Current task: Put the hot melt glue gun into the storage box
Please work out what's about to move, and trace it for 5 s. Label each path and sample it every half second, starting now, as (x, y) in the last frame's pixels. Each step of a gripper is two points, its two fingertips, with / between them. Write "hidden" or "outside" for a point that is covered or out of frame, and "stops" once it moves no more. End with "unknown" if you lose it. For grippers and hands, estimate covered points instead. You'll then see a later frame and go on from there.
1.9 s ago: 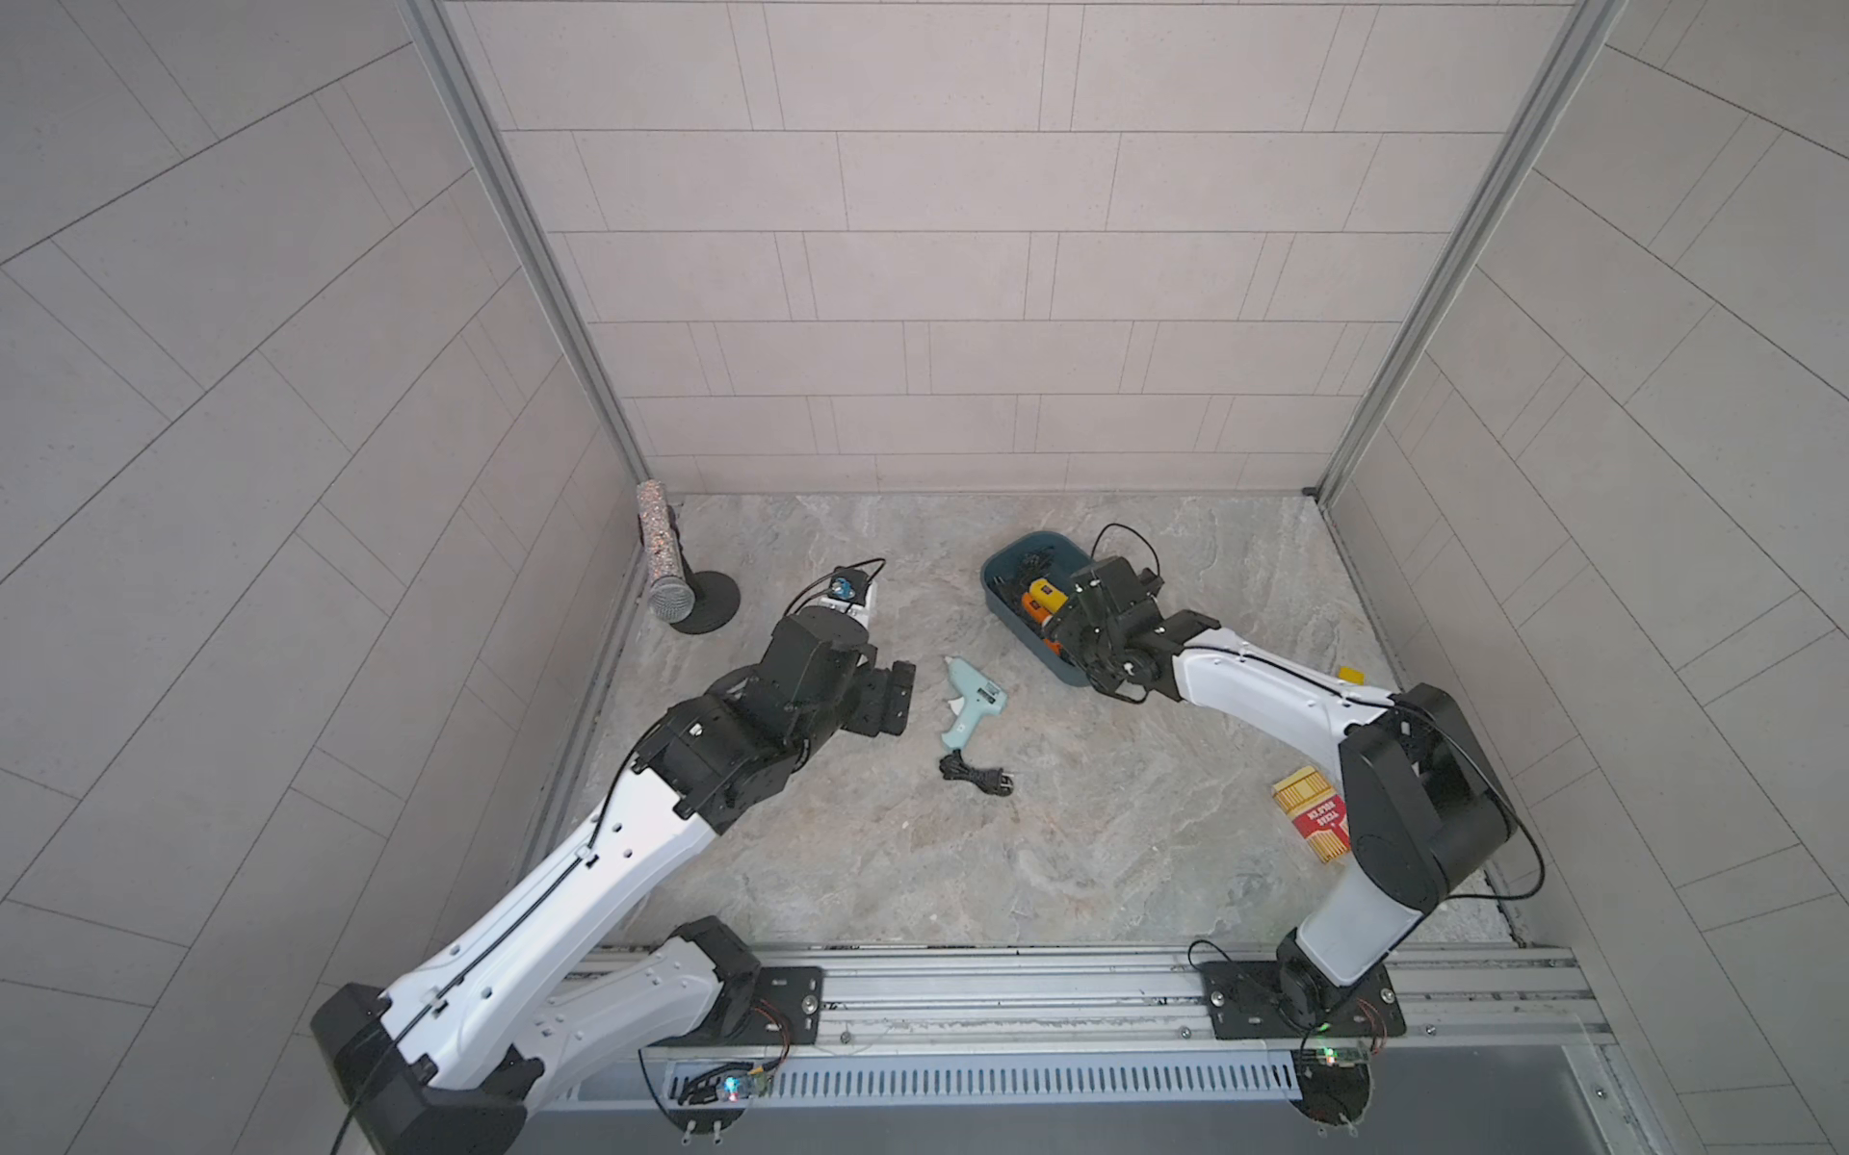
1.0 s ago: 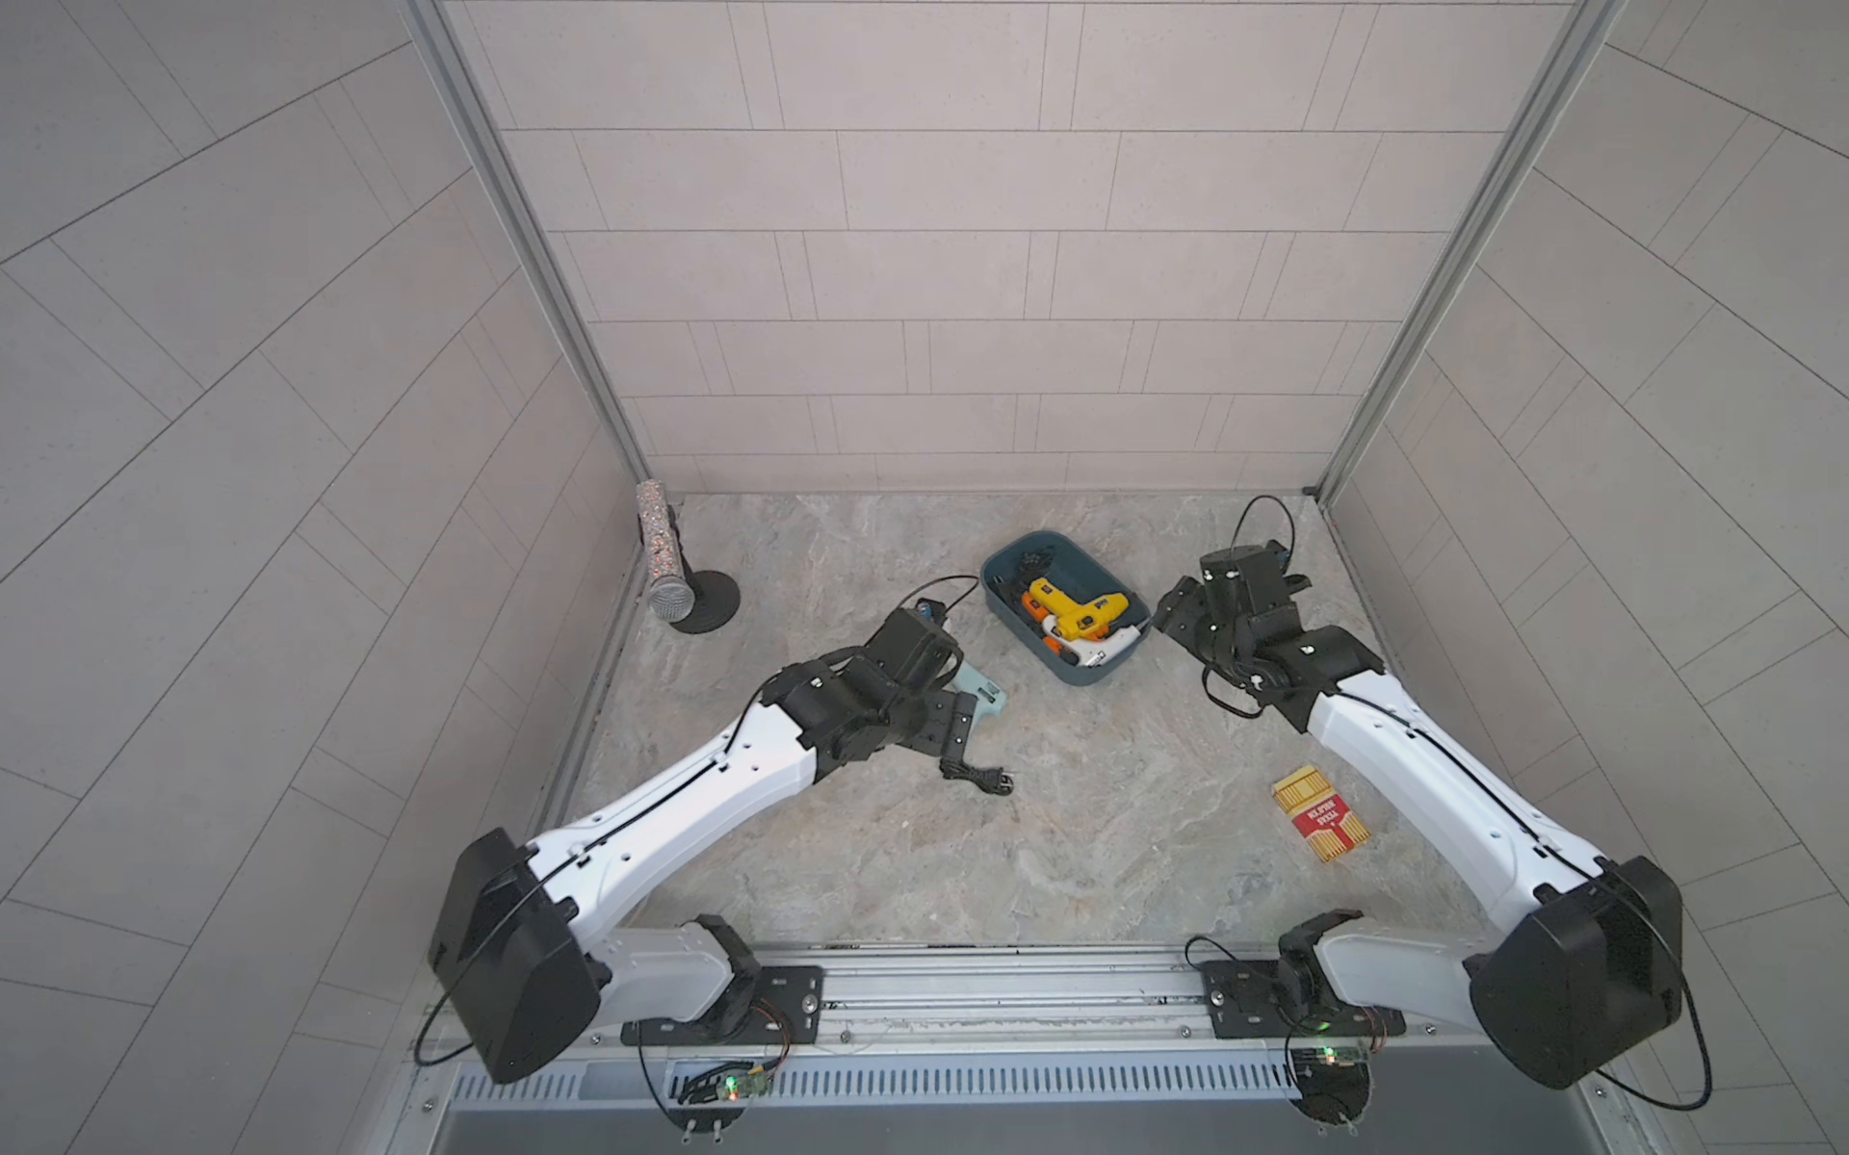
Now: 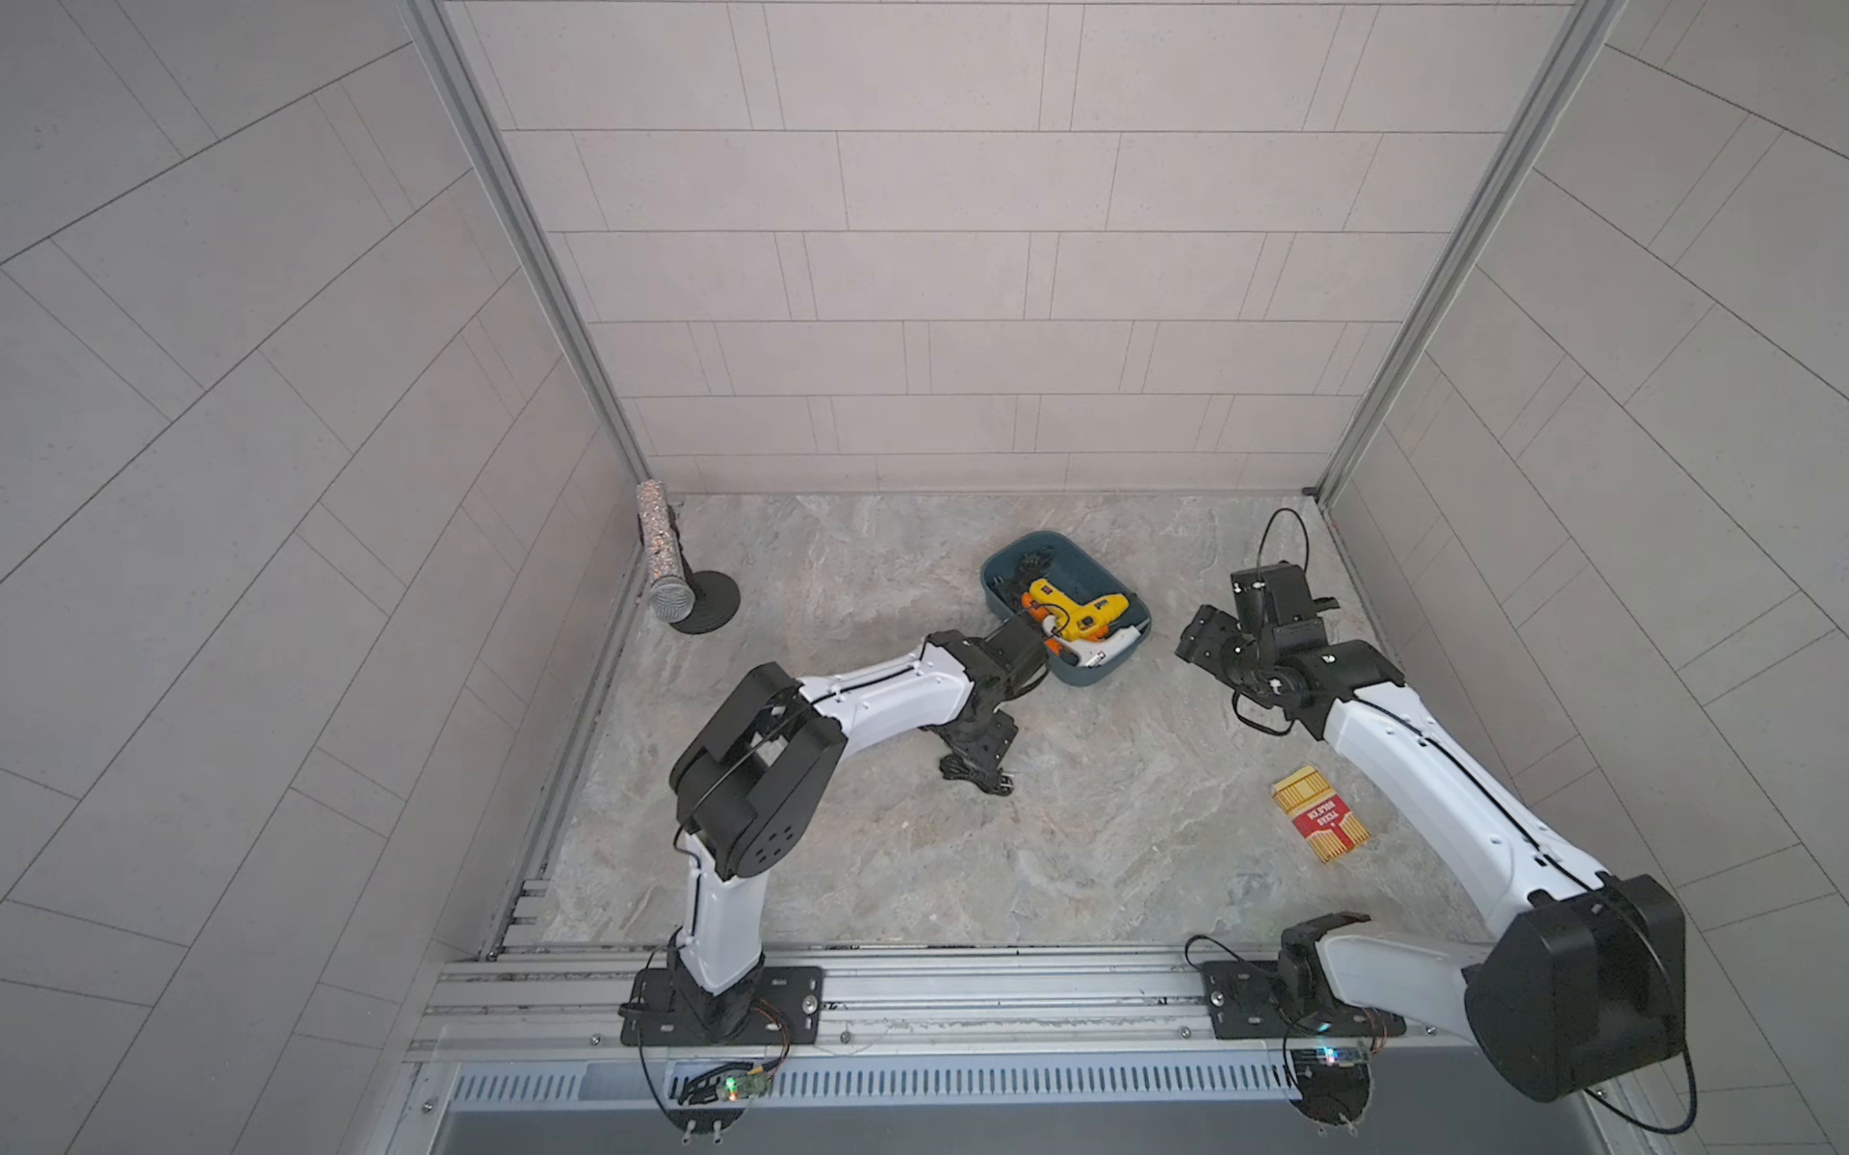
light blue hot melt glue gun: hidden (968, 693) (968, 695) (968, 694) (968, 693) (972, 693) (984, 684) (1019, 640) (1055, 596) (1083, 564) (1078, 585)
left gripper: (1011, 728)/(985, 768) (991, 705)/(965, 745) (989, 712)/(963, 752) (973, 713)/(944, 754) (961, 714)/(930, 755) (962, 721)/(930, 761) (966, 725)/(935, 767) (944, 710)/(916, 760) (922, 696)/(897, 753) (904, 684)/(881, 748) (904, 684)/(881, 748)
right gripper: (1184, 627)/(1193, 661) (1187, 627)/(1193, 664) (1183, 629)/(1188, 667) (1099, 613)/(1105, 649) (1011, 608)/(1024, 644) (975, 641)/(992, 681) (978, 647)/(994, 673) (1016, 619)/(1036, 632) (1053, 591)/(1078, 590) (1082, 572)/(1111, 560) (1074, 589)/(1102, 575)

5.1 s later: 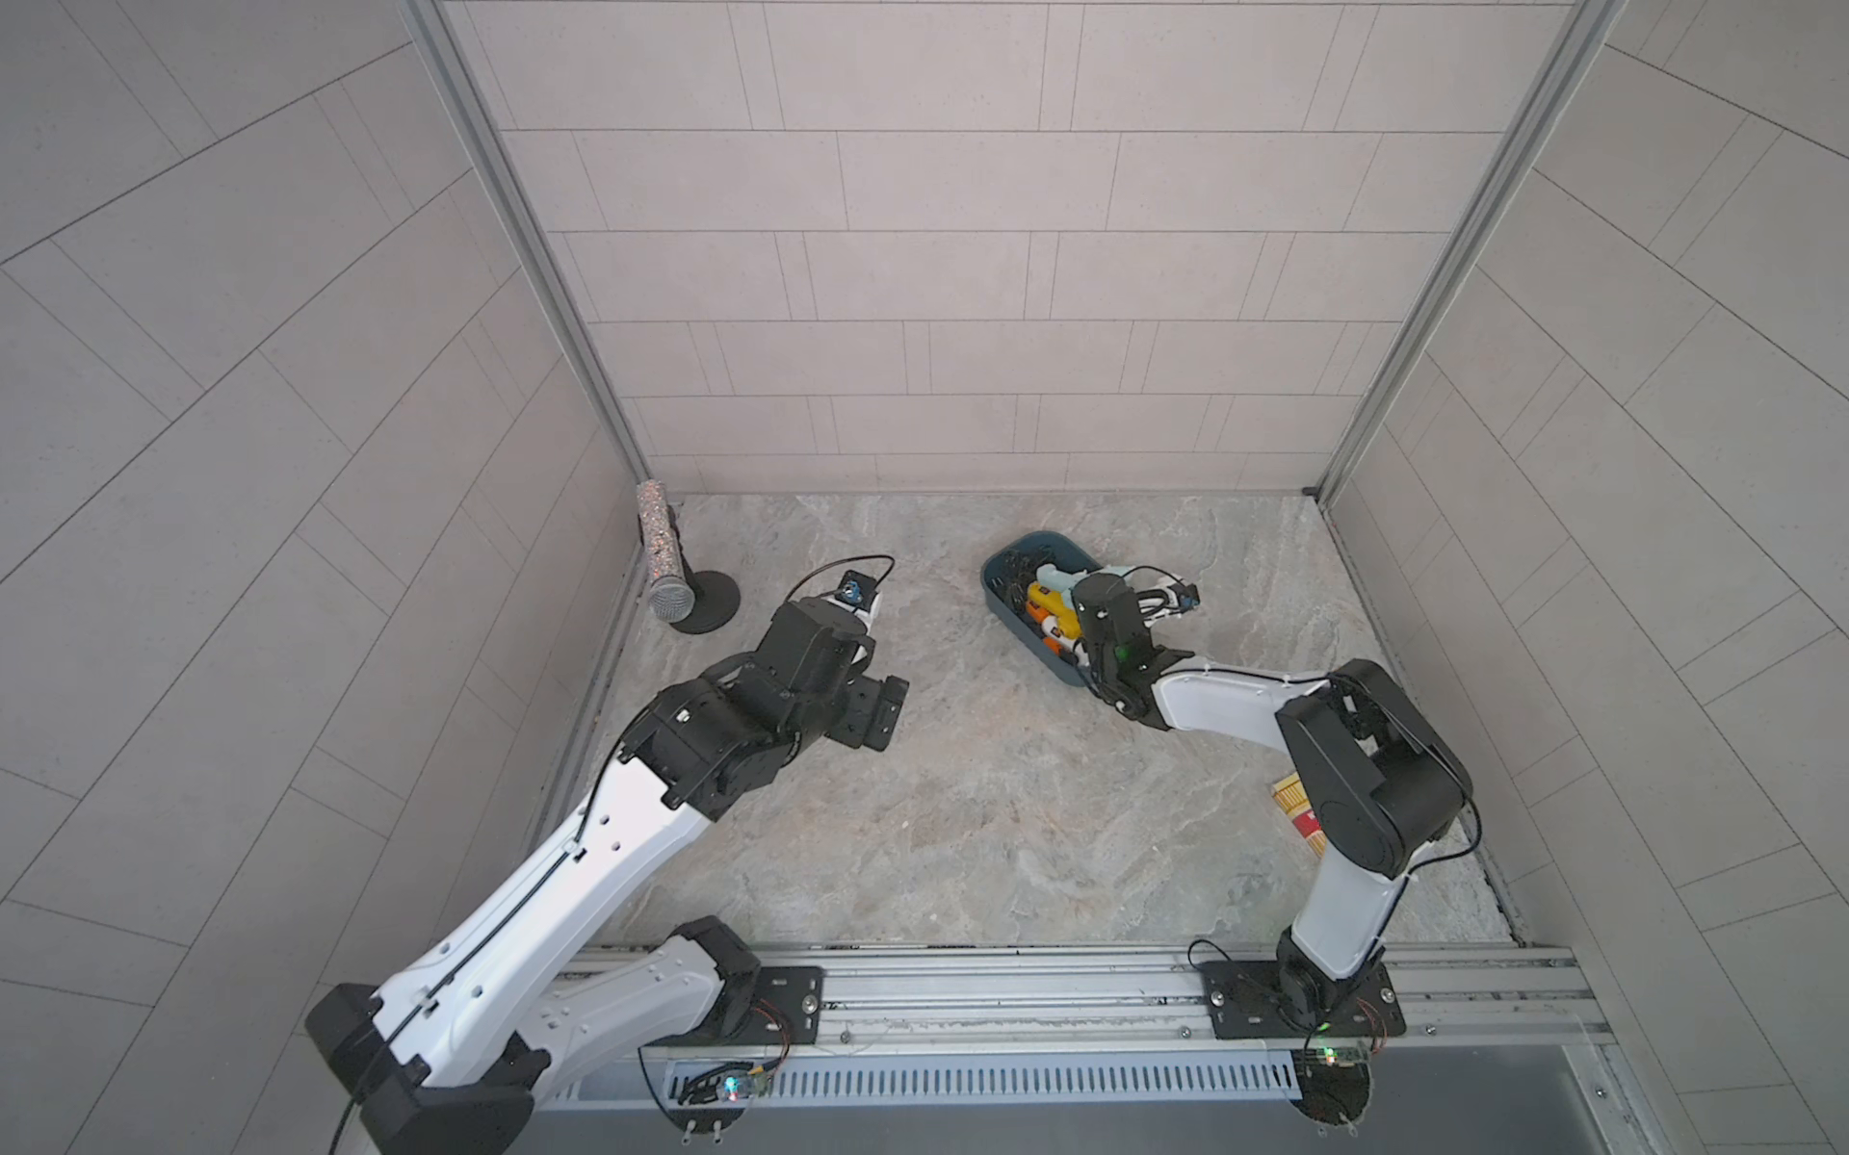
left gripper: (904, 684)/(881, 748) (907, 681)/(883, 745) (910, 679)/(885, 742) (913, 676)/(887, 739) (718, 664)/(819, 655) (679, 677)/(794, 645) (662, 684)/(771, 647) (682, 679)/(789, 653) stops
right gripper: (1072, 592)/(1101, 577) (1071, 597)/(1103, 579) (1070, 602)/(1105, 581) (1069, 606)/(1106, 583) (1165, 606)/(1273, 619) (1184, 620)/(1294, 624) (1196, 638)/(1303, 644) (1202, 653)/(1306, 664) stops

